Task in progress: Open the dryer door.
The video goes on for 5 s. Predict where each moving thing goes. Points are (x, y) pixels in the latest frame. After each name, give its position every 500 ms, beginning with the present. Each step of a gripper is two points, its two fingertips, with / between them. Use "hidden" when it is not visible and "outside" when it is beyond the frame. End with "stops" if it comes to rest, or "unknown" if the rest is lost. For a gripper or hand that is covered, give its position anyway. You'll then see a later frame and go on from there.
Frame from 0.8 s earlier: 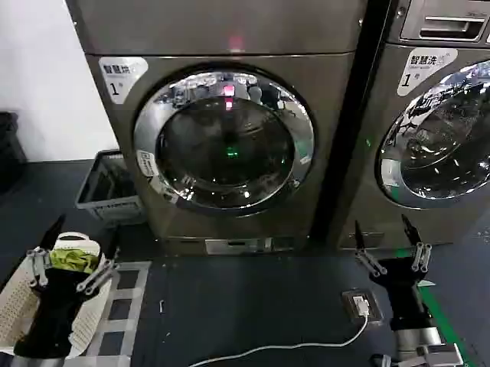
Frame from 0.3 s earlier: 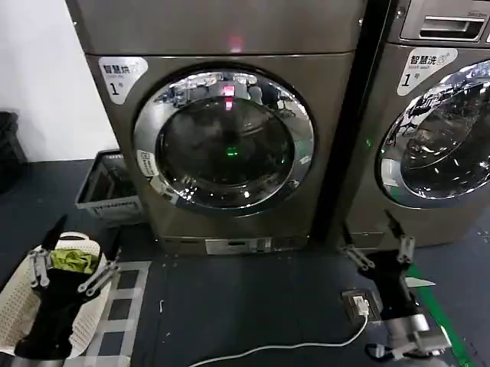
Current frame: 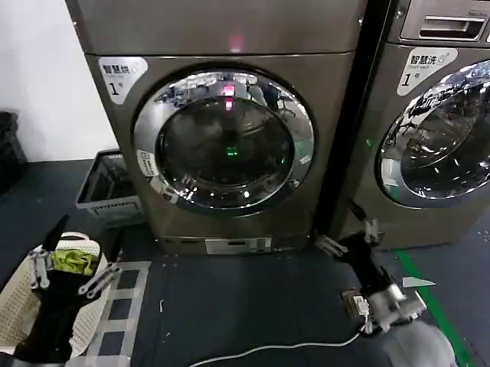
round chrome-rimmed dryer door: (224, 142) (224, 142) (224, 142) (224, 142) (224, 142) (224, 142) (224, 143) (223, 143) (219, 147) (216, 160) (223, 179)
left gripper: (67, 215)/(122, 230) (56, 216)/(114, 231) (55, 216)/(113, 232) (54, 216)/(113, 232) (50, 216)/(110, 232) (48, 218)/(109, 235) (49, 218)/(109, 235) (50, 218)/(109, 235) (48, 219)/(107, 235) (37, 217)/(95, 231) (36, 212)/(88, 224)
right gripper: (312, 223)/(348, 199) (267, 208)/(292, 182) (227, 198)/(251, 174) (199, 190)/(223, 164) (176, 184)/(198, 159) (158, 180)/(180, 155) (149, 181)/(170, 156) (141, 183)/(159, 156) (130, 194)/(149, 164) (135, 228)/(149, 189) (166, 271)/(163, 218)

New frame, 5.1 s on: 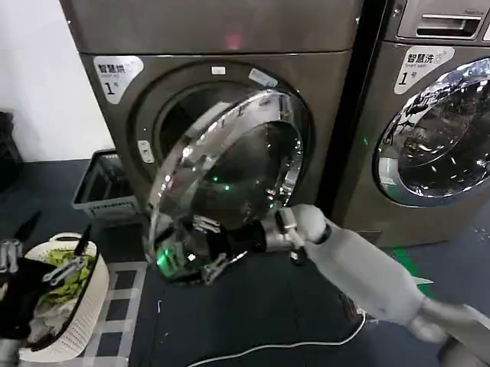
round chrome-rimmed dryer door: (225, 183) (243, 197) (260, 206) (283, 213) (360, 214) (395, 200) (400, 182) stops
left gripper: (41, 211)/(90, 224) (90, 200)/(133, 218) (170, 193)/(198, 222) (247, 200)/(266, 239) (318, 199)/(333, 237) (359, 192)/(376, 230) (368, 191)/(386, 229) (314, 230)/(318, 267) (201, 266)/(185, 284) (89, 246)/(82, 256) (70, 273)/(65, 283)
right gripper: (172, 280)/(166, 222) (228, 283)/(219, 222) (315, 255)/(325, 206) outside outside outside outside outside outside outside outside

